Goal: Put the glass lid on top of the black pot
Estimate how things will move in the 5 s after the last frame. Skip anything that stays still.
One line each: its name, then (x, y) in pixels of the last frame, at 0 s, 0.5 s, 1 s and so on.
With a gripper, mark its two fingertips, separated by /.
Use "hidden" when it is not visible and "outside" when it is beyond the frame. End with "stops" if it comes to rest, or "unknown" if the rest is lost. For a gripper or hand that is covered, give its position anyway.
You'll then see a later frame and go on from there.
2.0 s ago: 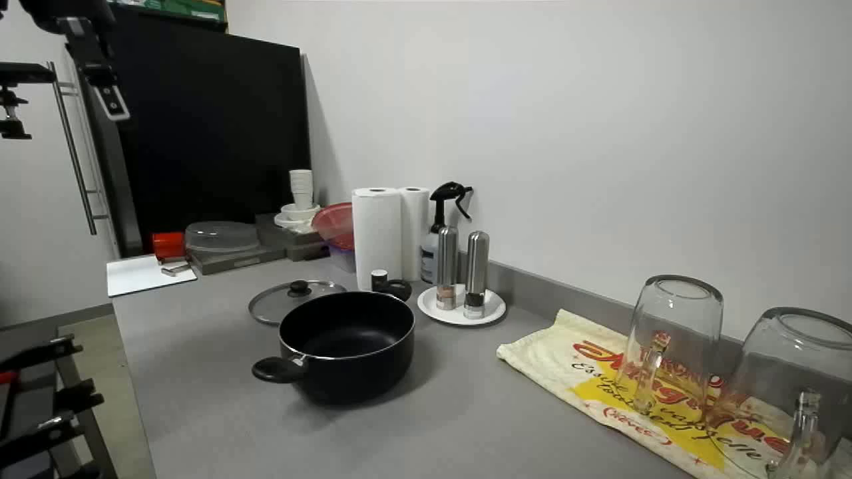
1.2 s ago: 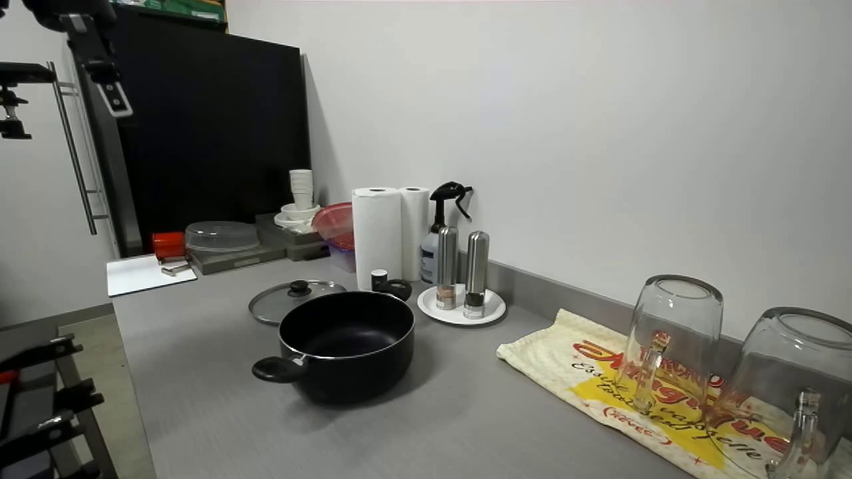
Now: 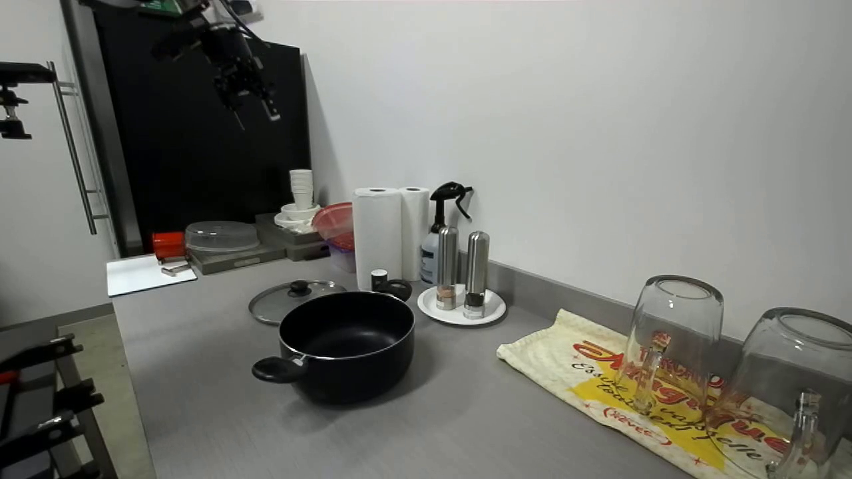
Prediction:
glass lid with black knob: (298, 302) (298, 302) (298, 302) (298, 302) (298, 302) (298, 302) (298, 302) (298, 302) (301, 300) (309, 287) (317, 254)
gripper: (277, 119)/(252, 128) (287, 203)/(260, 204) (275, 253)/(248, 252) (309, 224)/(284, 225) (321, 260)/(297, 258) (311, 279)/(289, 274) (306, 290)/(285, 283) (307, 287)/(295, 283) (307, 287)/(296, 283) (317, 276)/(306, 273) (323, 244)/(311, 242)

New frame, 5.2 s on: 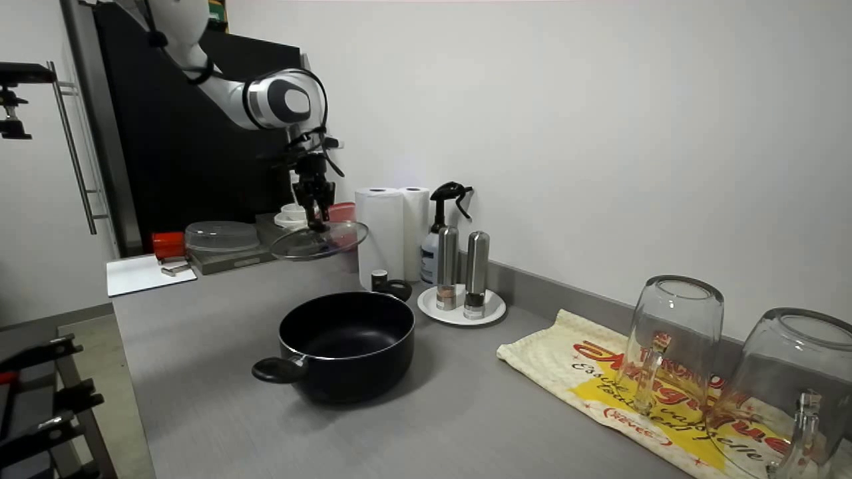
glass lid with black knob: (319, 241) (319, 192) (322, 216) (325, 245) (329, 270) (346, 280) (363, 282) (361, 288) (354, 297) (343, 313) (342, 317)
gripper: (326, 224)/(314, 223) (324, 171)/(312, 174) (327, 158)/(315, 163) (336, 215)/(327, 216) (333, 242)/(325, 240) (350, 261)/(342, 258) (376, 254)/(366, 251) (371, 264)/(360, 260) (366, 275)/(354, 270) (354, 292)/(343, 285) (354, 297)/(344, 291)

